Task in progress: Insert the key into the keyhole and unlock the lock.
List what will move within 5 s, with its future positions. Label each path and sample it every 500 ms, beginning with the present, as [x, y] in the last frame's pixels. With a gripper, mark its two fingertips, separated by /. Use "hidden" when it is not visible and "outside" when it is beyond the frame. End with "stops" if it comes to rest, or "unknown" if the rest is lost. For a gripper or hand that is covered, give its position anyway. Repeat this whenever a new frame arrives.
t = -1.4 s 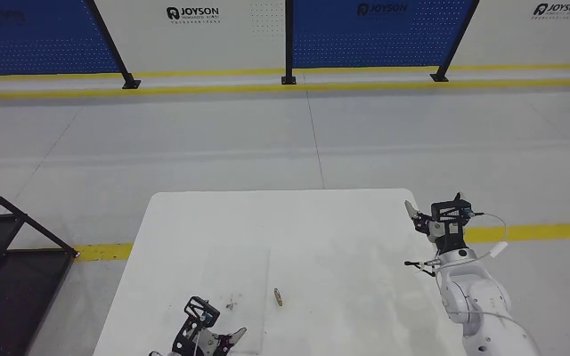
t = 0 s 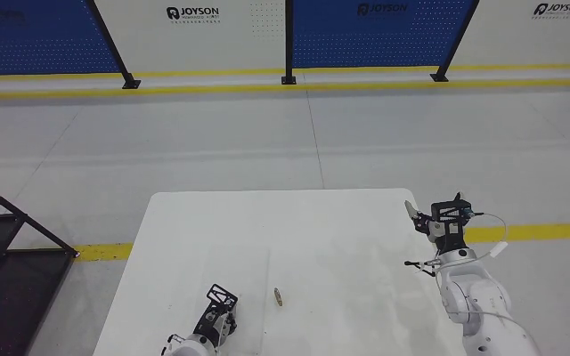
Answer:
small silver key: hidden hidden hidden [224, 292] [215, 287] [215, 287] [215, 287] [215, 287] [215, 287] [217, 283] [229, 279]
brass padlock: [278, 296] [278, 296] [278, 296] [278, 296] [278, 296] [278, 296] [280, 292] [283, 285] [286, 279] [281, 273] [271, 270]
robot's left gripper: [227, 300]/[236, 305] [231, 302]/[231, 302] [229, 297]/[230, 298] [222, 291]/[222, 292] [211, 286]/[211, 287] [211, 286]/[211, 287] [211, 286]/[211, 287] [211, 286]/[211, 287] [211, 286]/[211, 287] [213, 284]/[214, 284] [220, 275]/[220, 275]
robot's right gripper: [405, 206]/[462, 200] [405, 206]/[462, 200] [405, 206]/[462, 200] [400, 217]/[456, 210] [308, 294]/[347, 257] [275, 325]/[307, 282] [266, 312]/[289, 283] [274, 294]/[276, 292] [286, 275]/[288, 273] [285, 272]/[287, 270] [267, 271]/[267, 269]

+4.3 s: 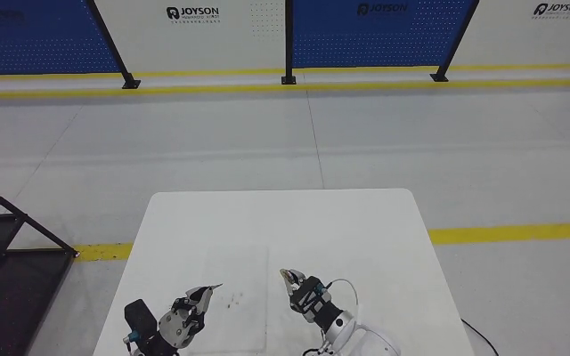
small silver key: [215, 287] [221, 278] [240, 281] [240, 278] [239, 275] [242, 272] [251, 272] [253, 271] [254, 271] [254, 269] [248, 264]
brass padlock: [288, 276] [272, 270] [270, 271] [272, 268] [275, 264] [275, 260] [273, 260] [274, 262] [277, 259] [281, 254] [287, 250]
robot's left gripper: [211, 286]/[211, 287] [214, 277]/[214, 278] [233, 280]/[233, 281] [233, 280]/[233, 280] [233, 280]/[233, 280] [235, 272]/[235, 273] [243, 270]/[243, 270] [242, 271]/[242, 271] [246, 270]/[246, 271] [247, 271]/[247, 271] [239, 263]/[239, 264]
robot's right gripper: [286, 275]/[288, 273] [271, 269]/[272, 267] [268, 270]/[268, 268] [268, 270]/[268, 268] [268, 270]/[268, 268] [274, 257]/[274, 256] [270, 257]/[270, 256] [273, 259]/[273, 258] [273, 261]/[272, 260] [275, 258]/[275, 257] [285, 247]/[285, 246]

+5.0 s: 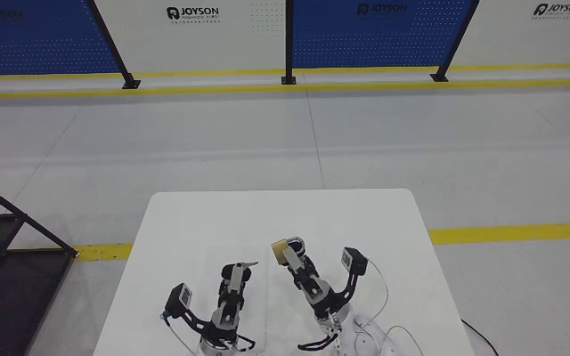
small silver key: [248, 264] [255, 265] [256, 263] [260, 263] [261, 263] [260, 263] [261, 263] [268, 263] [274, 264] [268, 267] [265, 271]
brass padlock: [287, 250] [289, 251] [285, 255] [283, 256] [284, 255] [280, 255] [275, 258] [280, 257] [286, 259] [280, 261] [276, 264]
robot's left gripper: [239, 263]/[239, 264] [246, 265]/[246, 265] [247, 262]/[247, 262] [251, 263]/[251, 263] [251, 263]/[251, 264] [251, 262]/[251, 262] [253, 263]/[253, 263] [251, 258]/[252, 279] [251, 268]/[250, 278] [256, 271]/[256, 280] [256, 271]/[256, 279]
robot's right gripper: [285, 247]/[285, 246] [287, 247]/[287, 246] [284, 251]/[284, 250] [282, 253]/[282, 252] [284, 251]/[284, 250] [279, 252]/[279, 251] [273, 256]/[273, 255] [279, 254]/[279, 252] [286, 256]/[286, 255] [279, 257]/[279, 256] [275, 261]/[275, 260]

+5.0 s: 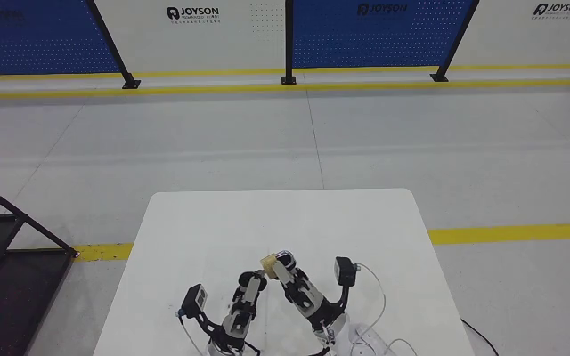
small silver key: [265, 271] [264, 275] [265, 277] [267, 280] [267, 281] [268, 281] [269, 279] [259, 285] [248, 295] [245, 301] [250, 300]
brass padlock: [276, 264] [275, 267] [276, 268] [276, 271] [277, 271] [278, 272] [279, 271] [266, 277] [252, 287] [252, 296] [261, 295]
robot's left gripper: [256, 271]/[256, 279] [257, 275]/[257, 275] [259, 276]/[259, 276] [262, 282]/[262, 283] [262, 283]/[263, 283] [265, 285]/[265, 285] [264, 284]/[265, 285] [214, 265]/[251, 296] [168, 265]/[197, 293] stops
robot's right gripper: [275, 261]/[275, 260] [270, 266]/[271, 265] [272, 266]/[273, 265] [276, 266]/[276, 265] [275, 269]/[275, 267] [275, 270]/[276, 269] [275, 270]/[276, 269] [281, 253]/[282, 252] [243, 294]/[244, 293] [229, 306]/[257, 291] [251, 304]/[297, 277]

